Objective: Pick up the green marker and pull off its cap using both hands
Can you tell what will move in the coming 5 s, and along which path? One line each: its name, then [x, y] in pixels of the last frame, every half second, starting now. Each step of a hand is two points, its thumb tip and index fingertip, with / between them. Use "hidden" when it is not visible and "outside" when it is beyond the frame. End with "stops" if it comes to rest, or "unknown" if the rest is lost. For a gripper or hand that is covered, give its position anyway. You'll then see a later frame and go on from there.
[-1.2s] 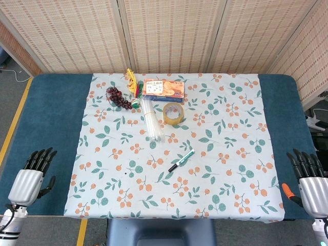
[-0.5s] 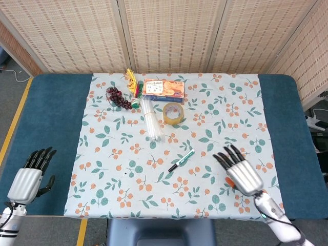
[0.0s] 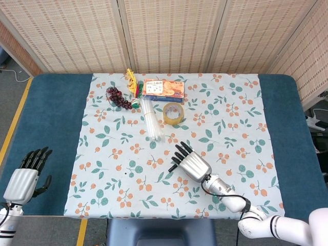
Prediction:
green and white marker: [183, 159] [183, 159] [184, 161] [185, 163] [186, 164] [172, 162] [153, 158] [149, 154] [149, 151] [150, 149] [147, 149]
black marker cap: [173, 168] [173, 168] [174, 169] [174, 169] [173, 169] [159, 165] [140, 157] [136, 149] [137, 146] [137, 145] [134, 145]
left robot hand: [50, 176]/[51, 151] [50, 175]/[51, 150] [50, 175]/[51, 149] [49, 175]/[50, 149] [51, 174]/[53, 149] [69, 164]/[72, 143] [92, 150]/[98, 135] [108, 147]/[112, 136] [120, 148]/[124, 137] [126, 148]/[130, 136] [128, 149]/[131, 138]
right robot hand: [182, 168]/[172, 158] [183, 164]/[175, 155] [184, 164]/[177, 155] [185, 165]/[178, 156] [186, 167]/[180, 158] [172, 165]/[169, 157] [151, 161]/[151, 155] [145, 155]/[146, 149] [146, 152]/[146, 147] stops

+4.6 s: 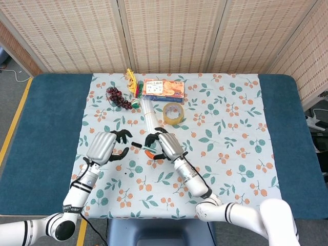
green and white marker: [150, 150] [147, 149] [145, 149] [144, 150] [144, 150] [143, 151] [143, 151] [144, 152] [151, 151] [167, 151] [180, 158]
black marker cap: [137, 145] [134, 145] [132, 145] [131, 145] [130, 145] [130, 146] [130, 145] [128, 143] [120, 140] [117, 155] [124, 162]
left robot hand: [128, 149]/[131, 136] [128, 149]/[132, 139] [130, 149]/[133, 140] [131, 150]/[134, 141] [132, 150]/[134, 142] [132, 149]/[133, 143] [131, 148]/[133, 143] [130, 146]/[131, 141] [122, 143]/[123, 138] [119, 158]/[120, 153] [124, 165]/[126, 158]
right robot hand: [146, 151]/[146, 146] [143, 151]/[144, 146] [141, 151]/[142, 146] [140, 152]/[141, 147] [139, 152]/[140, 147] [139, 153]/[140, 147] [139, 153]/[139, 148] [140, 153]/[141, 148] [148, 153]/[149, 147] [166, 154]/[165, 148] [181, 160]/[178, 152]

